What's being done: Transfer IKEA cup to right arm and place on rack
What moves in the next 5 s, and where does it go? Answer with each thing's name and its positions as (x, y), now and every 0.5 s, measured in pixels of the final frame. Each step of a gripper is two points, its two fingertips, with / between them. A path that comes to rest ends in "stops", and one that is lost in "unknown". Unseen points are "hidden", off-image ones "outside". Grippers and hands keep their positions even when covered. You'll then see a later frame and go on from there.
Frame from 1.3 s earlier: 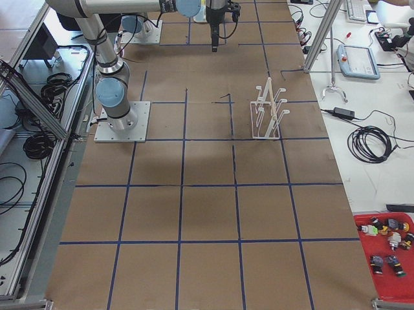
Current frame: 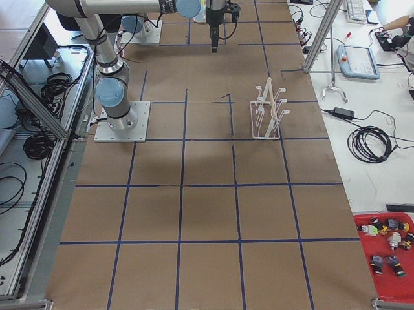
robot's left gripper: outside outside outside outside outside (222, 3)/(222, 10) (222, 8)/(221, 16) (222, 9)/(221, 15) (221, 12)/(221, 13) (220, 0)/(220, 0) outside
robot's right gripper: (214, 40)/(214, 52) (214, 40)/(214, 52) (213, 39)/(214, 52) (213, 39)/(213, 52) (213, 40)/(213, 52) (213, 40)/(213, 53) (214, 39)/(214, 52) (220, 38)/(220, 51) (228, 34)/(228, 50) (232, 24)/(230, 43) (233, 15)/(227, 34)

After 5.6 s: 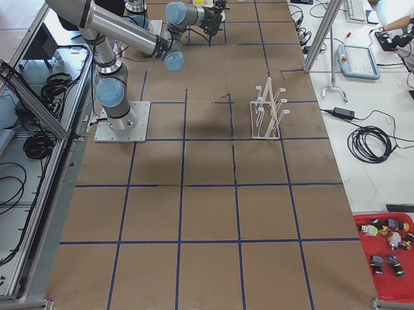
white cup: hidden hidden hidden (237, 9) (231, 12) (229, 15) (228, 17) (228, 18) stops
robot's left gripper: outside outside outside (230, 8)/(229, 8) (222, 12)/(222, 12) (221, 12)/(221, 12) (220, 14)/(220, 14) (220, 14)/(220, 14) (220, 13)/(220, 13) (221, 12)/(220, 13) (227, 9)/(216, 10)
robot's right gripper: (229, 10)/(222, 28) (229, 11)/(221, 28) (223, 17)/(215, 33) (225, 25)/(216, 40) (229, 24)/(219, 38) (231, 18)/(222, 31) (236, 13)/(226, 27) (238, 13)/(228, 26) stops

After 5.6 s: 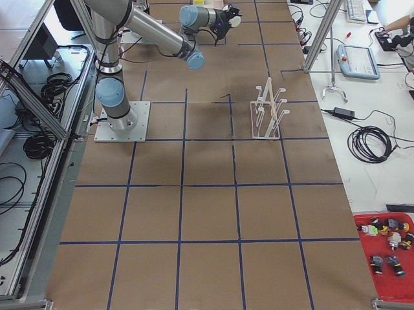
white cup: (234, 20) (254, 34) (271, 47) (282, 61) (294, 75) (290, 79) (286, 83) (283, 87) (281, 93) stops
robot's left gripper: outside outside outside outside outside outside outside outside/(201, 0) (199, 2)/(199, 9) (200, 8)/(200, 14) (200, 10)/(199, 16)
robot's right gripper: (242, 16)/(235, 26) (261, 25)/(256, 38) (281, 42)/(278, 56) (294, 56)/(294, 69) (302, 68)/(302, 79) (299, 74)/(299, 84) (294, 77)/(294, 87) (291, 80)/(291, 90) (290, 76)/(291, 91) (293, 65)/(294, 80) (291, 37)/(294, 53)

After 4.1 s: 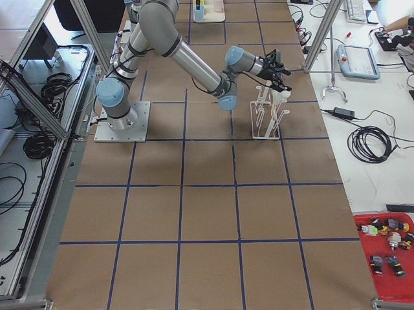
light blue cup: (199, 13) (199, 13) (199, 13) hidden hidden hidden hidden hidden hidden (239, 6) (237, 11)
robot's left gripper: (200, 4)/(199, 10) (200, 9)/(200, 15) (200, 9)/(199, 15) (200, 11)/(200, 12) outside outside outside outside outside (234, 8)/(234, 8) (228, 17)/(228, 17)
robot's right gripper: (291, 75)/(291, 89) (294, 58)/(295, 73) (289, 30)/(292, 45) (275, 12)/(276, 30) (259, 7)/(257, 28) (248, 11)/(242, 31) (243, 15)/(235, 32) (243, 16)/(236, 33) (243, 18)/(235, 35) (243, 18)/(234, 34) (242, 17)/(233, 32)

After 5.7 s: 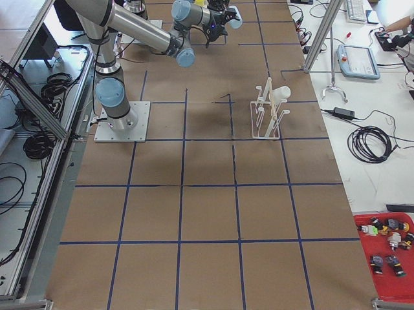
light blue cup: (234, 17) (234, 19) (234, 19) (235, 19) (235, 20) (235, 20) (239, 22) (246, 25) (253, 28) (264, 41) (276, 58)
robot's left gripper: (227, 18)/(227, 18) (227, 18)/(227, 18) (227, 18)/(227, 18) (227, 18)/(227, 18) (227, 18)/(227, 18) (227, 18)/(227, 18) (231, 15)/(223, 17) (240, 2)/(227, 6) outside outside outside
robot's right gripper: (239, 20)/(228, 33) (240, 15)/(228, 29) (241, 14)/(229, 27) (243, 14)/(232, 27) (243, 15)/(232, 27) (242, 16)/(234, 26) (242, 16)/(234, 26) (245, 16)/(237, 25) (259, 21)/(252, 33) (271, 32)/(267, 47) (286, 42)/(285, 57)

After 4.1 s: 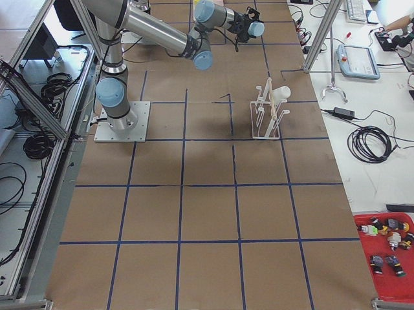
light blue cup: (255, 29) (267, 46) (280, 62) (289, 77) (293, 90) (297, 102) (295, 105) (292, 108) (289, 110) (285, 114) (283, 117)
robot's right gripper: (263, 24)/(257, 38) (276, 33)/(273, 48) (289, 49)/(288, 63) (299, 70)/(300, 82) (304, 86)/(305, 98) (304, 95)/(305, 107) (303, 99)/(303, 110) (297, 101)/(298, 113) (296, 101)/(296, 114) (295, 98)/(296, 115) (296, 92)/(297, 109)

